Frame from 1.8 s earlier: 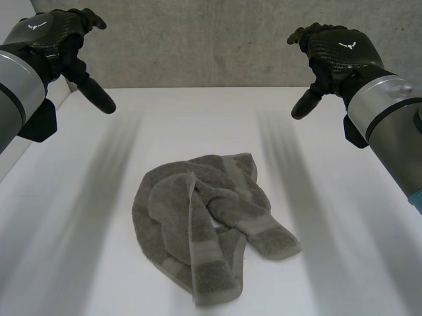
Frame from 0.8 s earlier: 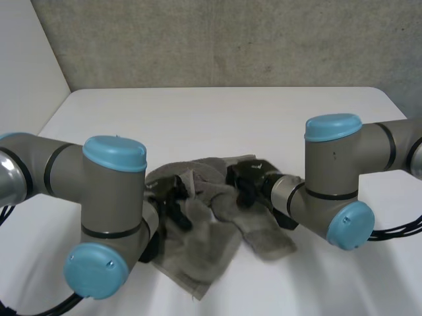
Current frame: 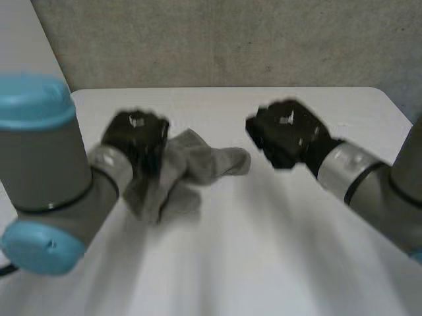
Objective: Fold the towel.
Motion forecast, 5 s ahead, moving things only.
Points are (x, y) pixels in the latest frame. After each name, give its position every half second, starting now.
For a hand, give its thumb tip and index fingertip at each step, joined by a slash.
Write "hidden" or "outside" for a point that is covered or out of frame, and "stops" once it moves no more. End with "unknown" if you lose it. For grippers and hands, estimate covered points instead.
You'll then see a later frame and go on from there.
gray towel: (183, 172) (177, 203) (172, 212) (200, 216) (228, 223) (231, 224) (231, 226) (222, 131) (213, 114) (207, 182) (206, 192)
left robot hand: (153, 175)/(166, 128) (148, 234)/(173, 181) (148, 250)/(175, 194) (151, 231)/(174, 182) (145, 247)/(177, 183) (142, 268)/(168, 196) (146, 275)/(165, 214) (126, 142)/(127, 93) (114, 117)/(112, 73) (115, 204)/(126, 158) (112, 213)/(128, 164)
right robot hand: (272, 163)/(252, 134) (245, 181)/(218, 139) (218, 173)/(198, 144) (261, 191)/(242, 164) (307, 210)/(280, 167) (314, 222)/(290, 181) (289, 223)/(270, 186) (311, 99)/(299, 75) (303, 103)/(289, 84) (275, 202)/(251, 170) (283, 195)/(253, 158)

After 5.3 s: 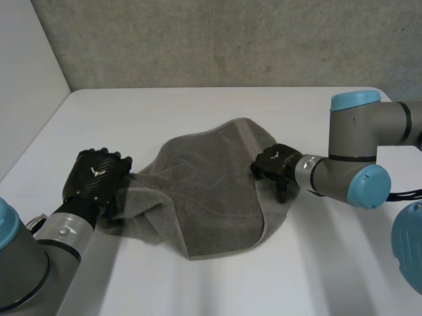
gray towel: (206, 192) (206, 192) (222, 194) (225, 194) (233, 192) (243, 188) (223, 128) (222, 128) (239, 173) stops
left robot hand: (111, 216)/(129, 164) (110, 217)/(130, 164) (116, 217)/(129, 174) (117, 219)/(130, 176) (102, 184)/(114, 145) (84, 140)/(94, 107) (102, 84)/(113, 45) (97, 132)/(108, 94) (104, 179)/(117, 141) (120, 170)/(131, 130) (132, 166)/(141, 123)
right robot hand: (282, 200)/(255, 176) (286, 193)/(266, 174) (328, 189)/(315, 165) (335, 189)/(325, 164) (344, 166)/(332, 141) (356, 137)/(340, 112) (330, 88)/(317, 58) (347, 132)/(335, 104) (370, 163)/(360, 136) (354, 161)/(348, 127) (346, 163)/(341, 124)

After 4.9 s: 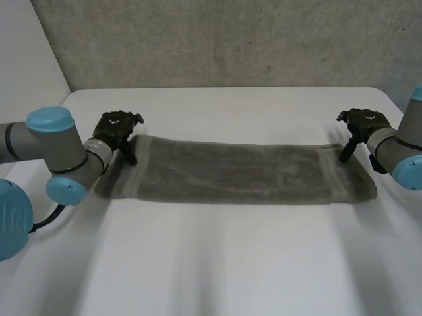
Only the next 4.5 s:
gray towel: (235, 172) (239, 173) (242, 174) (242, 178) (238, 180) (236, 179) (223, 178) (221, 180) stops
left robot hand: (134, 163)/(142, 122) (126, 177)/(134, 128) (119, 192)/(125, 134) (117, 198)/(124, 137) (119, 201)/(125, 141) (123, 200)/(130, 139) (135, 160)/(141, 94) (187, 178)/(199, 113) (204, 210)/(213, 152) (190, 187)/(200, 125)
right robot hand: (342, 160)/(338, 120) (360, 173)/(353, 140) (378, 186)/(368, 160) (288, 158)/(271, 134) (271, 175)/(250, 145) (295, 182)/(277, 150) (215, 204)/(192, 171) (248, 192)/(229, 142) (265, 200)/(250, 152) (266, 179)/(252, 127)

